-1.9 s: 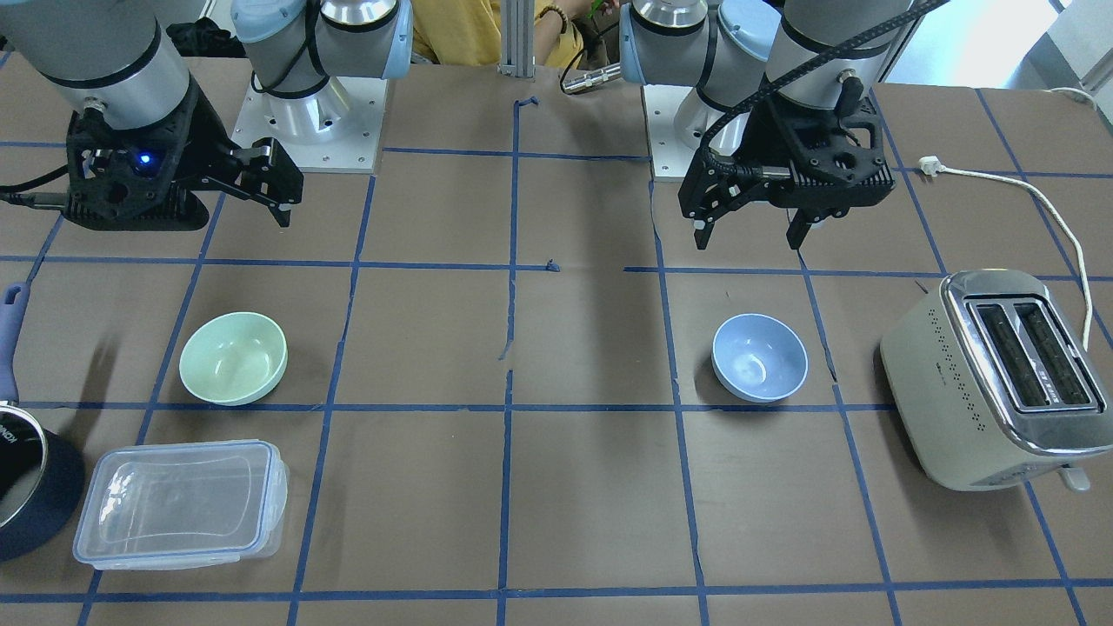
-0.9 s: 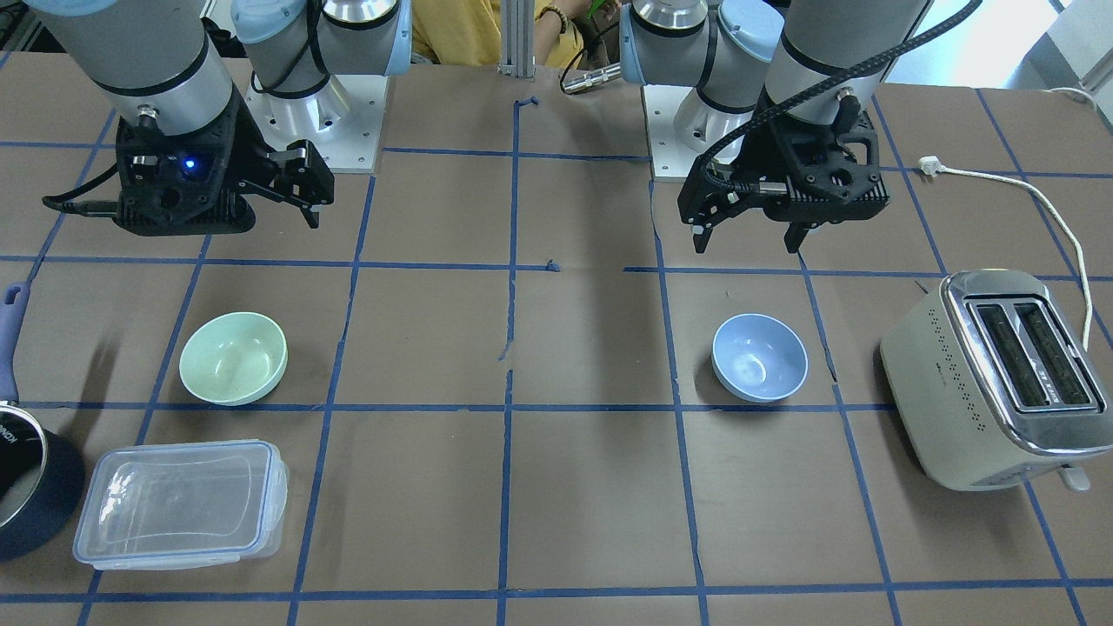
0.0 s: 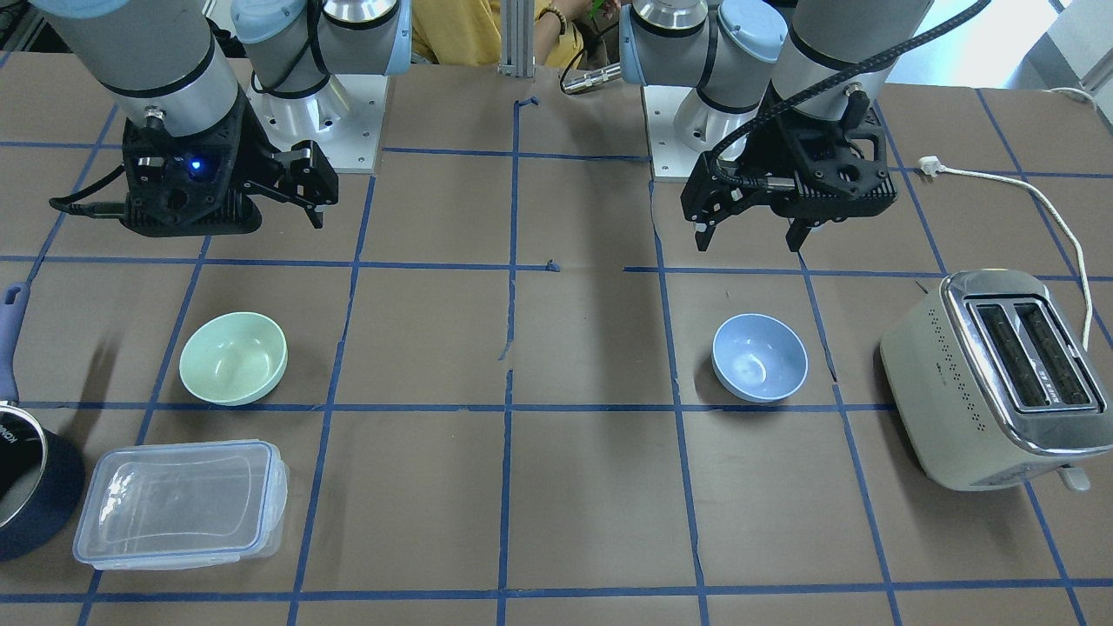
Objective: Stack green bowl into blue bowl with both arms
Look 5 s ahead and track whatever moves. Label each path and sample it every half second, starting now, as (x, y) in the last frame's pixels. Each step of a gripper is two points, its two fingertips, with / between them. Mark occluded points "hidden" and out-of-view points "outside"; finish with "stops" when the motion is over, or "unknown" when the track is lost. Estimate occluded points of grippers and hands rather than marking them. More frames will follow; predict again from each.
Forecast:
blue bowl: (760, 358) (760, 358) (760, 358) (760, 358) (757, 357) (752, 355) (690, 350) (611, 345) (572, 374) (532, 402) (497, 428)
robot's left gripper: (791, 241)/(707, 243) (792, 242)/(708, 244) (851, 274)/(773, 274) (869, 326)/(805, 327) (840, 357)/(787, 357) (804, 361)/(793, 360) (768, 344)/(766, 344) (640, 351)/(637, 351) (592, 400)/(589, 400) (560, 414)/(558, 414) (551, 414)/(543, 414)
robot's right gripper: (317, 221)/(225, 225) (319, 222)/(228, 226) (321, 223)/(231, 226) (325, 223)/(235, 226) (326, 223)/(237, 227) (334, 222)/(245, 227) (336, 226)/(247, 230) (339, 228)/(251, 233) (349, 235)/(260, 241) (351, 245)/(262, 252) (352, 250)/(263, 256)

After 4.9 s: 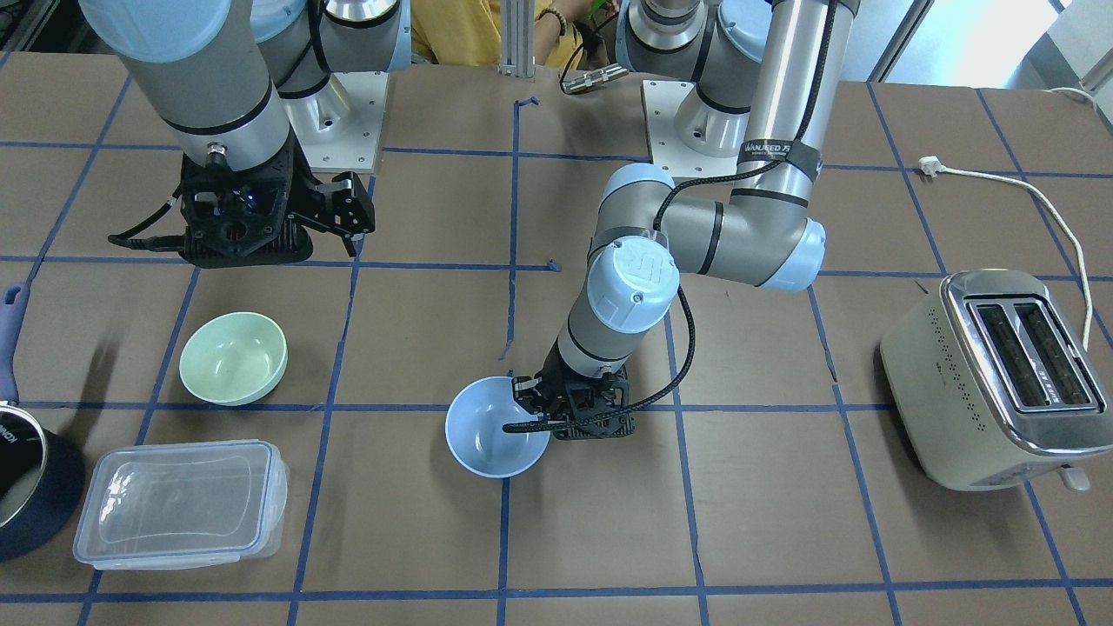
robot's left gripper: (550, 414)/(544, 414) (614, 409)/(565, 410) (738, 335)/(660, 329) (812, 261)/(730, 265) (806, 242)/(724, 248) (797, 244)/(715, 246) (787, 244)/(705, 244) stops
robot's right gripper: (352, 250)/(262, 256) (356, 251)/(267, 258) (360, 252)/(272, 260) (361, 257)/(272, 265) (370, 267)/(281, 277) (308, 300)/(217, 303) (266, 328)/(185, 324) (303, 350)/(233, 348) (315, 354)/(258, 352) (292, 356)/(276, 356) (283, 365)/(280, 365)

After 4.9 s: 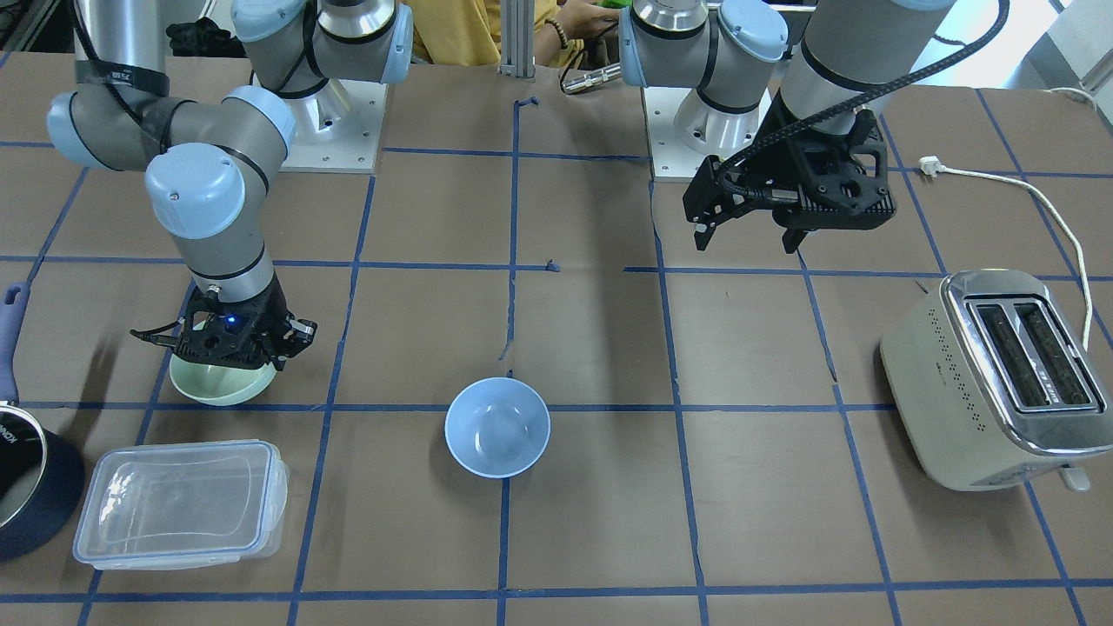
green bowl: (223, 360) (272, 355) (357, 375) (444, 398) (481, 411) (494, 420) stops
robot's right gripper: (281, 364)/(278, 364) (334, 363)/(331, 363) (447, 389)/(444, 388) (517, 414)/(514, 413) (534, 423)/(531, 422) (554, 422)/(550, 421) (563, 431)/(508, 417) (477, 404)/(399, 386) (375, 308)/(286, 300) (335, 233)/(249, 232) (312, 230)/(226, 225)

